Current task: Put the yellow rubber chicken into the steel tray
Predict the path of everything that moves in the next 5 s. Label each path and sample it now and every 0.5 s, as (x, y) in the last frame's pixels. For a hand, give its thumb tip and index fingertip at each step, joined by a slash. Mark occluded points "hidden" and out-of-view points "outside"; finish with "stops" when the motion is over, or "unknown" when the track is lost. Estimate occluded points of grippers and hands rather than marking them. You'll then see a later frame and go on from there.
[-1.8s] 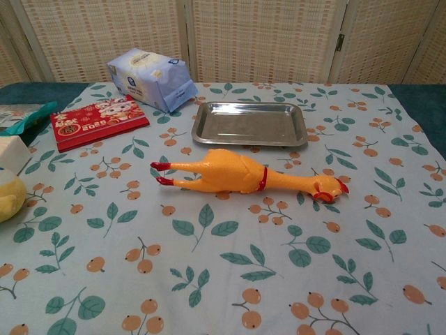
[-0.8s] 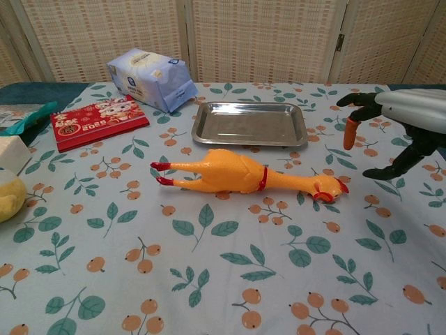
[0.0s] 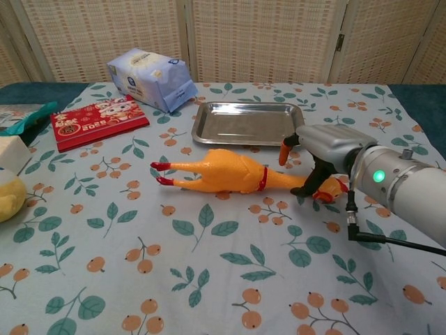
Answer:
yellow rubber chicken: (245, 176) (245, 176) (246, 179) (244, 171) (245, 140) (238, 110) (229, 107) (215, 109) (193, 104) (191, 103) (185, 99)
left robot hand: outside outside outside outside outside (15, 100)/(56, 28) (76, 106)/(117, 38) (146, 113)/(183, 49) (176, 121)/(207, 58) (178, 122)/(205, 77) (176, 113)/(189, 79)
right robot hand: (291, 191)/(282, 164) (284, 194)/(278, 174) (282, 198)/(281, 179) (277, 188)/(281, 169) (274, 155)/(279, 136) (267, 132)/(272, 109) (259, 129)/(262, 106) (240, 126)/(245, 106) (215, 124)/(224, 104) (214, 122)/(223, 103) (222, 110)/(231, 92)

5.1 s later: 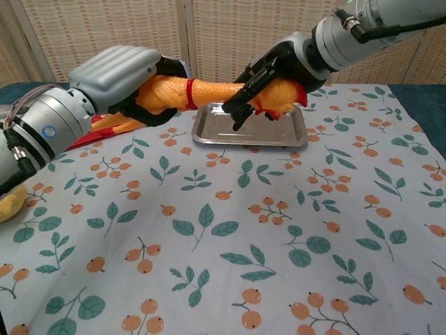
yellow rubber chicken: (184, 98) (185, 107) (186, 106) (189, 101) (192, 95) (194, 97) (199, 102) (213, 115) (240, 132) (263, 99) (261, 97)
left robot hand: (176, 110)/(186, 79) (173, 123)/(189, 90) (168, 132)/(197, 79) (166, 128)/(195, 70) (170, 110)/(191, 72) (174, 110)/(188, 77) (172, 122)/(192, 75) (152, 133)/(179, 71) (81, 143)/(111, 85) (45, 151)/(74, 95) (53, 142)/(81, 85)
right robot hand: (224, 107)/(233, 89) (227, 113)/(235, 94) (228, 109)/(236, 91) (230, 110)/(238, 91) (233, 115)/(241, 94) (235, 115)/(243, 95) (239, 118)/(246, 97) (252, 131)/(256, 110) (279, 147)/(279, 126) (298, 114)/(298, 95) (293, 109)/(295, 89)

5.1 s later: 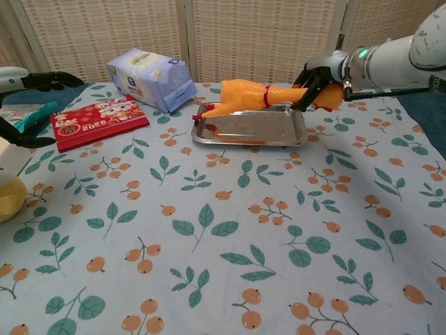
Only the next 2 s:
yellow rubber chicken: (261, 97) (256, 103) (269, 118) stops
left robot hand: (54, 140)/(83, 83) (60, 142)/(86, 87) (63, 137)/(90, 80) (6, 131)/(41, 64) outside
right robot hand: (292, 107)/(294, 87) (287, 114)/(282, 78) (309, 110)/(298, 66) (362, 97)/(335, 33) outside

